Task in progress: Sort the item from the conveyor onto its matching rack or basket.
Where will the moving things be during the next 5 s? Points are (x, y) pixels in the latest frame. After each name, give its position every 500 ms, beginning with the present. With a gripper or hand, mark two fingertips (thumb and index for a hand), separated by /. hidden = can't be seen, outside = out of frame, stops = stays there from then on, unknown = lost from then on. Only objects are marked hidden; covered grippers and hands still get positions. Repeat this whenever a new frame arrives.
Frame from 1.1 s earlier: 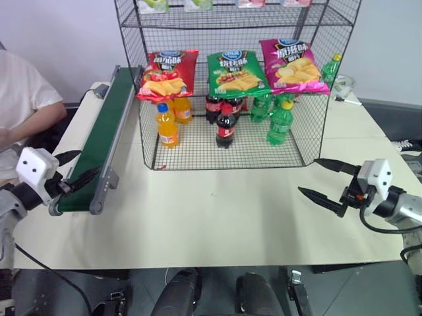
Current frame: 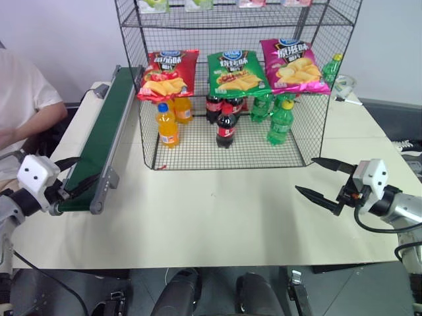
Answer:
red chip bag: (168, 75) (168, 75) (167, 71) (127, 67) (92, 67) (123, 70) (117, 83) (111, 95) (106, 110) (98, 126) (91, 143)
left gripper: (80, 158)/(100, 174) (79, 162)/(99, 177) (77, 164)/(98, 179) (78, 164)/(98, 179) (79, 166)/(99, 181) (77, 168)/(97, 181) (74, 167)/(95, 181) (72, 178)/(97, 190) (70, 193)/(95, 206) (57, 199)/(79, 212) (45, 205)/(63, 219)
right gripper: (311, 159)/(295, 186) (308, 157)/(292, 184) (306, 155)/(291, 182) (305, 154)/(290, 182) (302, 154)/(287, 182) (296, 156)/(282, 183) (285, 158)/(272, 185) (245, 168)/(238, 198) (218, 175)/(216, 206) stops
hand on the left: outside outside (119, 82)/(133, 79) (105, 56)/(117, 57) (72, 48)/(79, 52) (125, 66)/(128, 74) outside outside outside outside outside

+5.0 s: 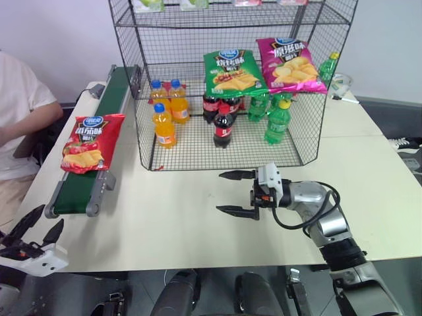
red chip bag: (91, 143) (81, 168) (71, 193) (66, 196) (65, 187) (87, 151) (139, 84) (161, 74) (167, 73) (173, 71) (174, 72)
left gripper: (45, 205)/(63, 219) (48, 203)/(63, 217) (52, 202)/(62, 215) (55, 194)/(61, 205) (59, 185)/(63, 193) (83, 147)/(85, 154) (133, 79)/(135, 86) (156, 67)/(161, 75) (156, 60)/(168, 76) (155, 53)/(175, 76) (127, 108)/(149, 127)
right gripper: (218, 175)/(216, 207) (219, 175)/(216, 207) (221, 175)/(217, 207) (225, 171)/(220, 201) (232, 163)/(225, 193) (247, 151)/(233, 179) (265, 128)/(238, 150) (266, 122)/(237, 144) (265, 122)/(237, 144) (265, 122)/(237, 144) (283, 132)/(256, 155)

